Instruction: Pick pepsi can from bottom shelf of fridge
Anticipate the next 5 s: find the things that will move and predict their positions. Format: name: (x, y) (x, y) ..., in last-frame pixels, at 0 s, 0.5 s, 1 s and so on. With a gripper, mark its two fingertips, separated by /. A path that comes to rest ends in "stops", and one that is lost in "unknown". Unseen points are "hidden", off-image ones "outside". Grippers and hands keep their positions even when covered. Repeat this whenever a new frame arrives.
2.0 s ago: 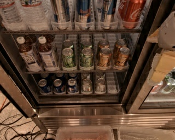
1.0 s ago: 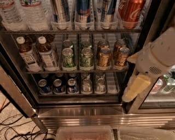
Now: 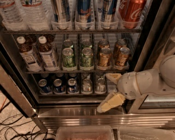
robot gripper: (106, 75)/(98, 110) (98, 78)/(93, 112) (94, 81)/(90, 113) (93, 83)/(83, 113) (93, 90)/(77, 115) (82, 84)/(61, 110) (71, 78)/(46, 106) (72, 74)/(45, 103) (73, 75)/(47, 103) (80, 77)/(54, 103) (84, 79)/(59, 104)

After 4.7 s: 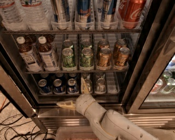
robot gripper: (82, 78)/(57, 104) (86, 80)/(60, 104) (80, 86)/(55, 109) (71, 93)/(46, 116) (65, 99)/(40, 122) (62, 97)/(37, 120) (58, 95)/(34, 118) (59, 92)/(34, 113) (61, 91)/(36, 111) (55, 93)/(41, 104) (51, 95)/(45, 100)

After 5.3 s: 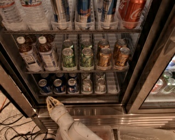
robot gripper: (49, 97)/(47, 98) (50, 96)/(46, 99) (50, 95)/(44, 100) (50, 95)/(44, 100) (50, 94)/(43, 100) (50, 94)/(42, 100) (49, 92)/(40, 99) (49, 89)/(39, 97) (49, 86)/(39, 94) (49, 83)/(38, 91) (49, 81)/(38, 89)

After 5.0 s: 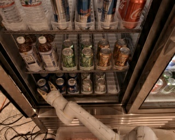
blue pepsi can: (44, 86) (44, 86) (44, 86) (43, 86) (41, 85) (38, 87) (36, 95) (44, 102) (53, 108) (57, 111) (58, 103)
blue pepsi can: (47, 79) (47, 79) (47, 79) (47, 79) (47, 79) (47, 79) (47, 79) (46, 81) (45, 86) stops
robot gripper: (49, 81)/(38, 89) (49, 80)/(38, 88) (49, 81)/(37, 88) (48, 81)/(37, 88) (45, 80)/(34, 88) (41, 81)/(31, 91) (39, 88)/(30, 101) (46, 95)/(37, 110) (55, 100)/(46, 117) (60, 102)/(50, 120) (61, 95)/(50, 113)

